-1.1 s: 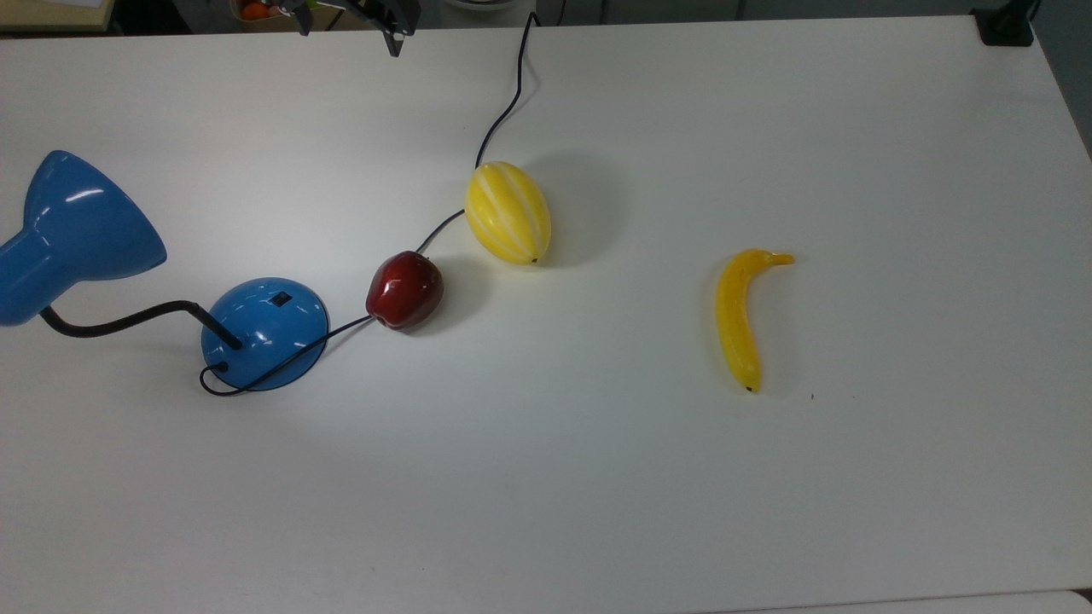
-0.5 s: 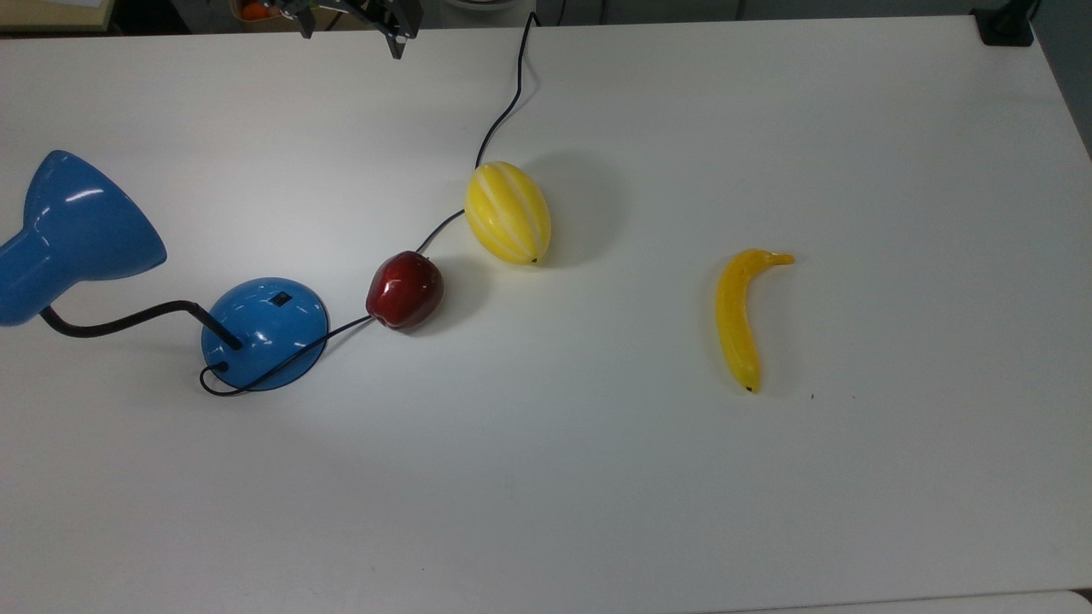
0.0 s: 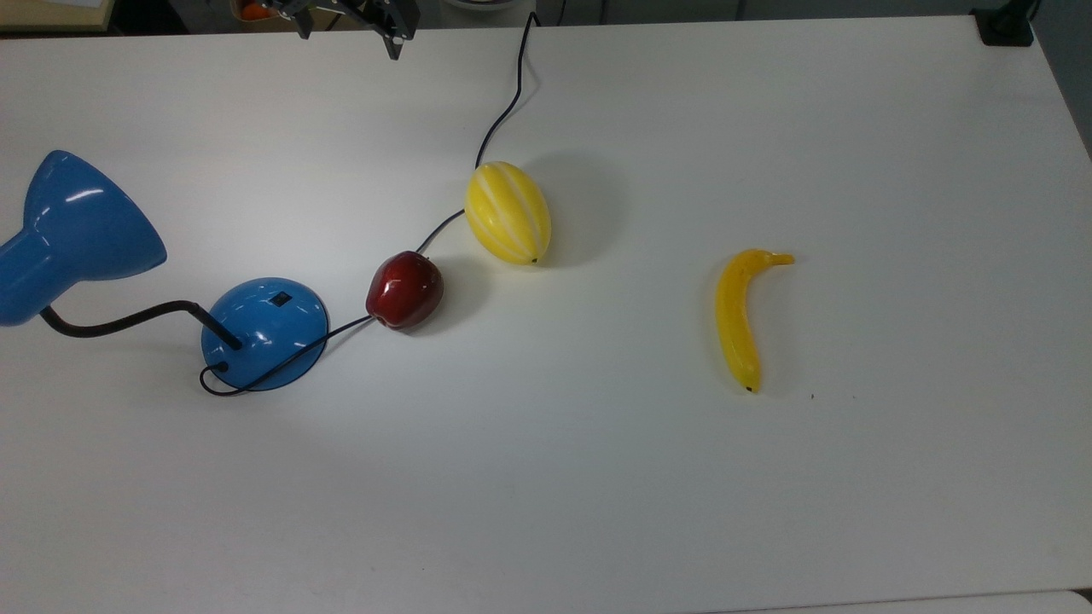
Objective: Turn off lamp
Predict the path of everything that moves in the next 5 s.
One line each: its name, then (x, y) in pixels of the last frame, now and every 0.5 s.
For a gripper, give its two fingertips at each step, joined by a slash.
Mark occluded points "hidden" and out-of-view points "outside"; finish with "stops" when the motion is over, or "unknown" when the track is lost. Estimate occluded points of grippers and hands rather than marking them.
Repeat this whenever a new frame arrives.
black robot gripper: (304, 38)/(394, 58) (287, 82)/(356, 101) (282, 153)/(303, 160) (280, 219)/(288, 223) (283, 255)/(289, 259) (285, 274)/(292, 277) (282, 297)/(289, 301) (282, 302)/(288, 305) (284, 301)/(291, 305) (289, 294)/(296, 297) (311, 256)/(320, 259)

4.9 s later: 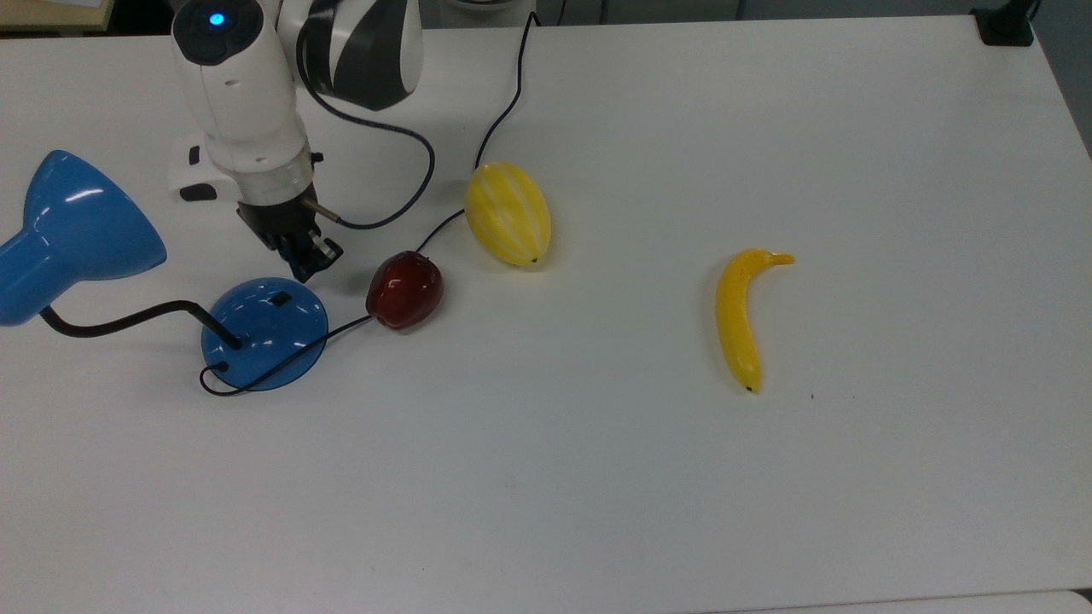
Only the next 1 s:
black robot gripper: (297, 280)/(304, 281) (356, 180)/(373, 186) (346, 83)/(419, 97)

